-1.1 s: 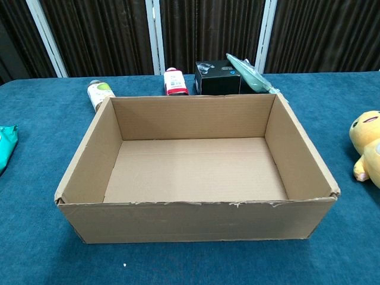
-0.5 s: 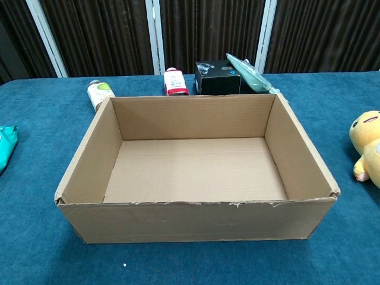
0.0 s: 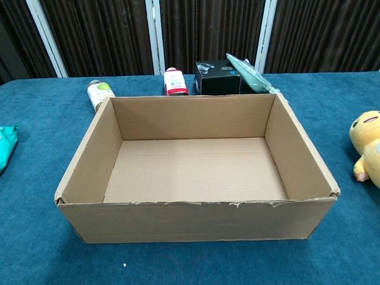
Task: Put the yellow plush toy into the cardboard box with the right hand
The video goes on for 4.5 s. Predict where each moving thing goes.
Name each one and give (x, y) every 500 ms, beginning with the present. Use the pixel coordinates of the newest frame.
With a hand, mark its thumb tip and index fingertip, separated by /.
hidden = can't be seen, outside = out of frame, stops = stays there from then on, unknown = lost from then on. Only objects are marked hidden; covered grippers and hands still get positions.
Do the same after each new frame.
yellow plush toy: (375, 150) (375, 150) (376, 148) (373, 147) (378, 125) (350, 78) (242, 88) (199, 128) (211, 157) (217, 162)
right robot hand: outside (379, 175)/(353, 125) (379, 175)/(354, 135) (379, 170)/(356, 146) (379, 152)/(376, 125) (357, 108)/(336, 81) (245, 112)/(200, 81) (201, 139)/(129, 69) (286, 96)/(249, 13) outside

